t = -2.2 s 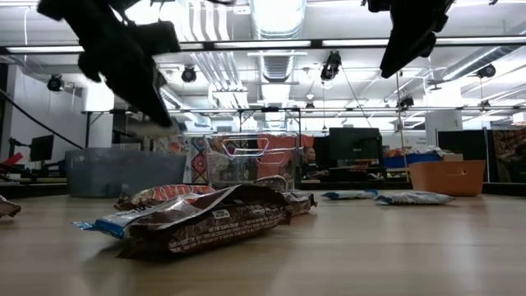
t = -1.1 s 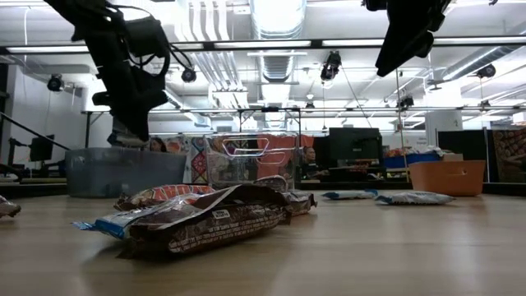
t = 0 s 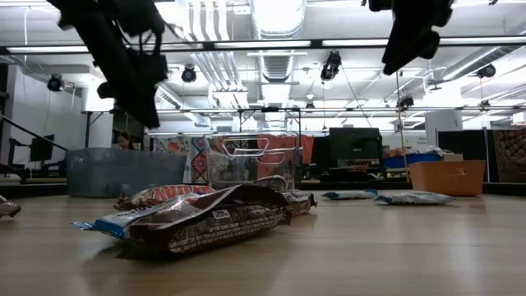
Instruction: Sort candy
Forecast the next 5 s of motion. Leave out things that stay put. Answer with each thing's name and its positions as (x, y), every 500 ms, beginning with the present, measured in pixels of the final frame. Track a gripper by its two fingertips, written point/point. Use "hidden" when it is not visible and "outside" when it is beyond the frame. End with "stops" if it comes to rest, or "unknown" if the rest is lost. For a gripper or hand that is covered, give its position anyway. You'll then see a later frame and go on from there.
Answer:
brown candy packet: hidden hidden hidden hidden hidden hidden hidden hidden hidden (385, 81) (267, 76)
robot's left gripper: (152, 126)/(157, 126) (170, 66)/(173, 62) (168, 60)/(170, 55) (172, 65)/(174, 60) (172, 64)/(175, 59) (172, 64)/(175, 60) (172, 65)/(174, 61) (172, 65)/(174, 61) (172, 65)/(174, 61) (171, 66)/(173, 62) (162, 62)/(162, 57)
robot's right gripper: (387, 62)/(388, 71) (440, 82)/(430, 92) outside/(510, 99) outside outside outside outside outside outside (381, 88)/(374, 89) (259, 83)/(260, 83)

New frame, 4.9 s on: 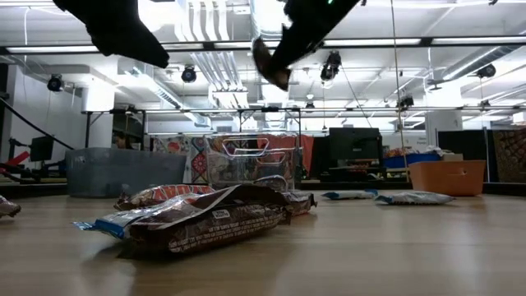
brown candy packet: (270, 65) (254, 120) (251, 177) (252, 181) (253, 185) stops
robot's left gripper: (165, 63)/(166, 59) (145, 66)/(142, 59) (144, 68)/(142, 61) (157, 80)/(155, 75) (183, 87)/(181, 80) (186, 112)/(184, 103) (199, 148)/(200, 147) (210, 180)/(214, 184) (208, 197)/(213, 201) (212, 197)/(213, 197) (209, 125)/(210, 123)
robot's right gripper: (267, 73)/(269, 73) (254, 124)/(256, 124) (252, 138)/(257, 136) (259, 103)/(264, 105) (289, 40)/(289, 50) (340, 16)/(333, 31) (357, 28)/(347, 45) (356, 32)/(347, 48) stops

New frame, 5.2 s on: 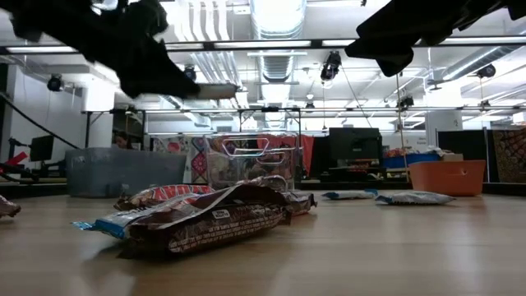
white candy bar: (210, 91) (169, 119) (127, 147) hidden hidden hidden hidden hidden hidden hidden hidden
robot's left gripper: (195, 93)/(196, 91) (139, 104)/(140, 104) (121, 140)/(123, 142) (118, 154)/(121, 156) (117, 158)/(119, 160) (117, 156)/(120, 161) (140, 137)/(144, 140) (164, 97)/(168, 96) (165, 58)/(163, 54) (175, 89)/(175, 89) (180, 91)/(180, 91)
robot's right gripper: (357, 33)/(347, 50) (357, 33)/(347, 50) (357, 33)/(347, 50) (357, 34)/(347, 50) (357, 34)/(347, 50) (357, 34)/(347, 50) (357, 33)/(348, 51) (357, 42)/(348, 57) (328, 68)/(320, 75) (311, 110)/(299, 110) (307, 185)/(295, 173)

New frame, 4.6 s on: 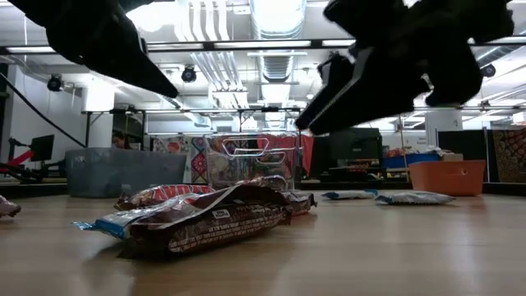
brown and orange candy bar: (287, 204) (286, 204) (280, 206) (279, 205) (275, 205) (264, 188) (265, 155) (252, 120) (243, 101) (259, 146) (265, 181)
robot's left gripper: (175, 93)/(175, 92) (181, 90)/(182, 89) (182, 88)/(182, 88) (182, 88)/(182, 88) (183, 88)/(183, 87) (183, 87)/(183, 87) (184, 80)/(184, 79) (174, 51)/(173, 49) (153, 61)/(151, 59) (152, 65)/(150, 64) (152, 65)/(151, 63)
robot's right gripper: (310, 130)/(298, 126) (307, 198)/(296, 184) (304, 204)/(297, 195) (300, 199)/(287, 180) (284, 218)/(266, 195) (279, 210)/(276, 207) (285, 179)/(285, 179) (250, 74)/(250, 74) (255, 111)/(255, 111) (272, 145)/(272, 145) (270, 148)/(275, 148)

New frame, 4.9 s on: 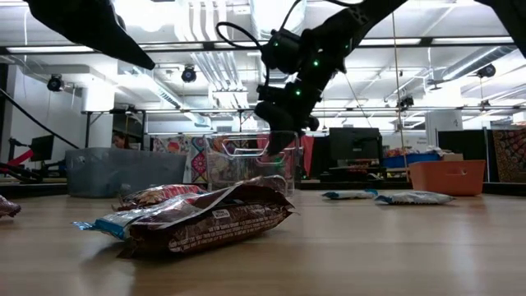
pink candy packet: hidden hidden hidden hidden hidden hidden hidden (504, 204) (478, 204) stops
robot's left gripper: (152, 65)/(151, 63) (150, 67)/(149, 64) (152, 75)/(151, 72) (154, 82)/(152, 80) (154, 81)/(153, 80) (156, 79)/(155, 77) (156, 79)/(155, 76) (157, 78)/(156, 76) stops
robot's right gripper: (271, 151)/(275, 150) (272, 122)/(277, 122) (347, 98)/(345, 103) (483, 107)/(465, 113) outside outside outside outside (452, 130)/(452, 130) (477, 173)/(455, 172) (511, 227)/(475, 215)

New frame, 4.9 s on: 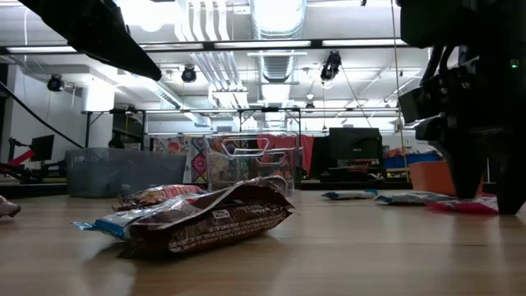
pink candy packet: (478, 204) (477, 193) (430, 138) (419, 120) (443, 134) (439, 153) (451, 171) stops
robot's left gripper: (159, 75)/(159, 73) (159, 75)/(159, 73) (158, 79)/(157, 77) (158, 79)/(158, 77) (158, 79)/(158, 77) (158, 79)/(158, 77) (158, 79)/(158, 77) (158, 79)/(158, 77) (155, 76)/(154, 67) (155, 80)/(158, 59) (173, 126)/(181, 111)
robot's right gripper: (511, 223)/(471, 210) (486, 209)/(481, 208) (426, 136)/(426, 136) (424, 109)/(424, 109) (435, 138)/(435, 138) (428, 143)/(428, 143) (422, 144)/(435, 141) (407, 137)/(425, 132) (371, 106)/(382, 106) (374, 76)/(380, 83) (377, 85)/(383, 90)

